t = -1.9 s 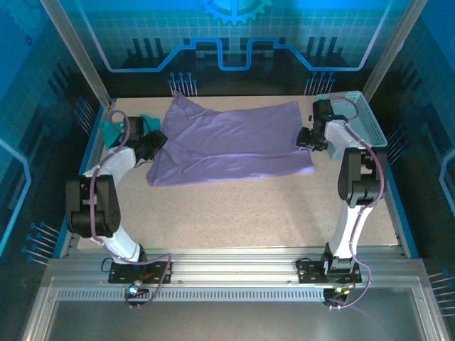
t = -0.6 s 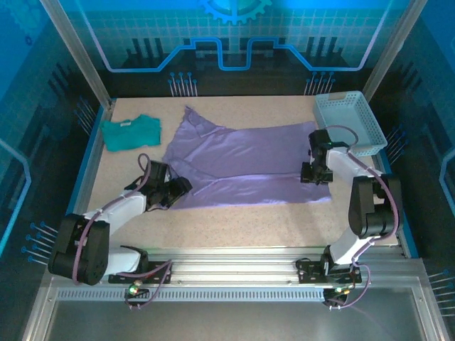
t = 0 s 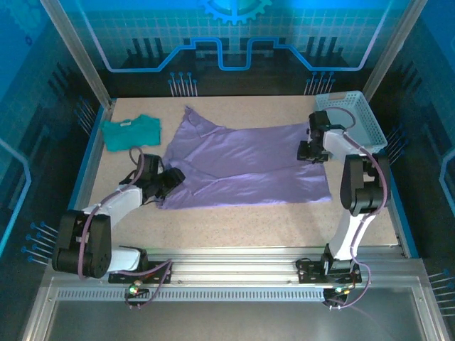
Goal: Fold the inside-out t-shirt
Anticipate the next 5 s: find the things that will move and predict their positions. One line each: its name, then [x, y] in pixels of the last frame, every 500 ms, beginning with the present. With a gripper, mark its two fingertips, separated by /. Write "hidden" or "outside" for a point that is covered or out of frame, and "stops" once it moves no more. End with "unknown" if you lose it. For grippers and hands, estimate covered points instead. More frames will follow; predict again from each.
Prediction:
purple t-shirt: [242, 164] [242, 164] [242, 164] [242, 164] [242, 164] [242, 164] [241, 170] [240, 180] stops
robot's left gripper: [172, 187]/[182, 178] [168, 191]/[178, 182] [168, 192]/[176, 183] [168, 191]/[176, 182] [167, 192]/[176, 183] [166, 188]/[176, 179] [183, 185]/[193, 177] [174, 187]/[184, 178] [175, 165]/[186, 157] stops
robot's right gripper: [301, 158]/[311, 159] [205, 191]/[213, 179] [191, 196]/[195, 188] [197, 185]/[197, 185] [220, 152]/[224, 151] [254, 162]/[263, 160] [298, 182]/[307, 184] [296, 177]/[308, 181] [302, 140]/[316, 143] [309, 140]/[322, 141] [309, 139]/[315, 140]

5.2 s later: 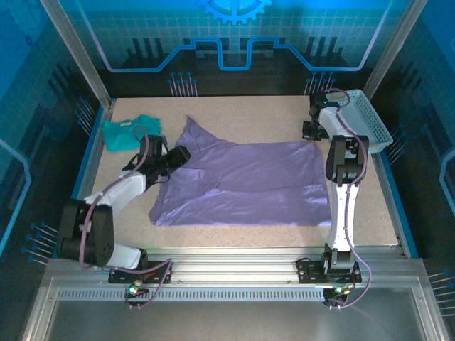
purple t-shirt: [240, 182] [240, 182] [240, 181] [240, 181] [240, 183] [240, 185] [240, 188] [241, 192] stops
robot's left gripper: [176, 163]/[187, 154] [181, 120]/[192, 113] [185, 116]/[194, 112] [189, 115]/[190, 115] [185, 114]/[186, 114] [170, 123]/[170, 123] [162, 136]/[162, 136] [166, 165]/[166, 165] [169, 167]/[169, 167] stops
robot's right gripper: [311, 140]/[312, 140] [312, 138]/[312, 138] [310, 136]/[310, 136] [310, 136]/[310, 136] [310, 134]/[310, 134] [319, 139]/[319, 139] [323, 154]/[323, 154] [318, 171]/[328, 172] [208, 191]/[223, 171] [183, 195]/[197, 174] [190, 183]/[203, 168]

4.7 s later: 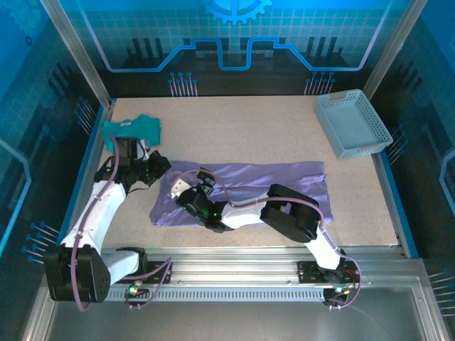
purple t-shirt: [241, 193] [241, 193] [241, 193] [241, 193] [241, 193] [241, 193] [243, 194] [225, 186] [201, 177] [178, 168] [196, 173]
robot's left gripper: [170, 165]/[170, 165] [170, 166]/[170, 166] [170, 175]/[170, 175] [167, 201]/[172, 195] [153, 191]/[170, 177] [161, 188]/[181, 177] [179, 188]/[187, 185] [177, 186]/[178, 186] [139, 158]/[140, 158] [144, 140]/[144, 140] [219, 156]/[228, 159]
robot's right gripper: [184, 188]/[199, 170] [196, 185]/[206, 172] [205, 186]/[205, 186] [207, 210]/[209, 203] [207, 188]/[212, 183] [209, 194]/[213, 191] [209, 194]/[214, 192] [216, 190]/[225, 185] [249, 174]/[259, 170] [259, 177]/[271, 175] [265, 176]/[276, 174]

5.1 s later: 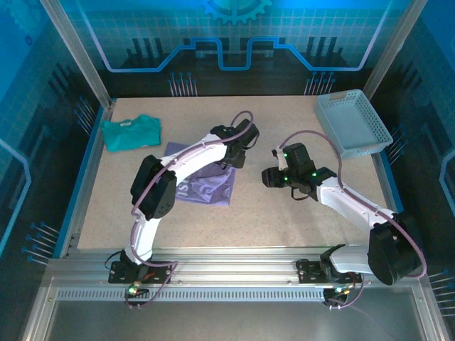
purple t-shirt: [198, 173] [197, 174] [197, 174] [198, 174] [198, 174] [198, 174] [198, 174] [199, 174] [210, 176] [230, 188] [229, 188]
robot's left gripper: [223, 158]/[234, 161] [186, 174]/[203, 170] [213, 190]/[227, 186] [220, 180]/[232, 180] [225, 193]/[238, 192] [227, 180]/[238, 183] [191, 166]/[203, 161] [167, 171]/[179, 161] [201, 199]/[214, 194] [213, 170]/[224, 166] [205, 150]/[221, 147]
robot's right gripper: [265, 176]/[277, 174] [236, 165]/[250, 163] [228, 156]/[240, 156] [242, 154]/[254, 155] [251, 164]/[264, 164] [252, 173]/[264, 172] [226, 176]/[235, 175] [204, 190]/[213, 186] [228, 181]/[238, 179] [265, 154]/[278, 155] [258, 169]/[273, 169]

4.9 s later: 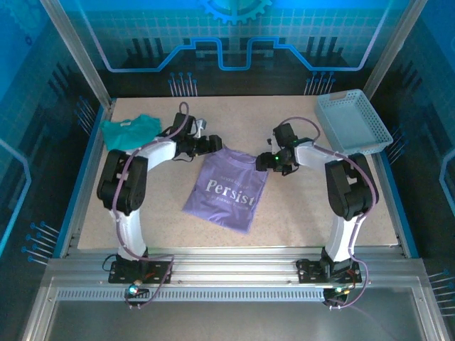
purple t-shirt: [229, 188] [228, 188] [229, 174] [231, 150] [233, 126] [231, 154] [226, 171] stops
robot's left gripper: [205, 150]/[220, 146] [213, 156]/[225, 154] [217, 157]/[220, 157] [213, 137]/[214, 137] [212, 87]/[212, 86] [212, 166]/[212, 166] [200, 170]/[201, 170] [185, 169]/[198, 164] [192, 180]/[208, 173] [191, 181]/[209, 174] [192, 182]/[206, 177]
robot's right gripper: [259, 167]/[275, 168] [259, 169]/[269, 169] [258, 164]/[259, 164] [260, 146]/[260, 146] [263, 85]/[264, 85] [257, 157]/[257, 157] [245, 153]/[245, 153] [242, 155]/[251, 154] [248, 156]/[261, 154] stops

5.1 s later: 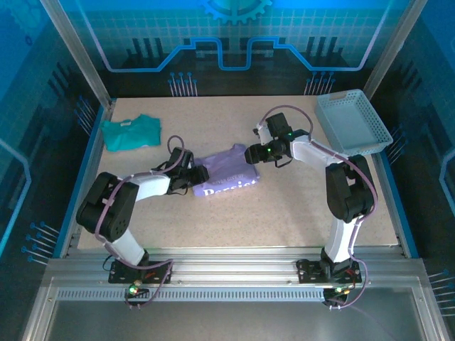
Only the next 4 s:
purple t-shirt: [225, 171] [227, 164] [173, 117] [154, 114] [134, 117] [129, 125] stops
robot's left gripper: [195, 180]/[206, 176] [205, 162]/[206, 161] [164, 109]/[166, 110] [143, 102]/[145, 102] [108, 106]/[114, 106] [112, 126]/[136, 116] [137, 164]/[161, 158] [144, 162]/[168, 159] [144, 161]/[168, 159]
robot's right gripper: [248, 159]/[260, 157] [251, 160]/[263, 157] [253, 153]/[265, 151] [252, 154]/[265, 153] [252, 159]/[265, 158] [277, 151]/[302, 147] [307, 171]/[333, 171] [298, 162]/[322, 161] [295, 161]/[319, 158]

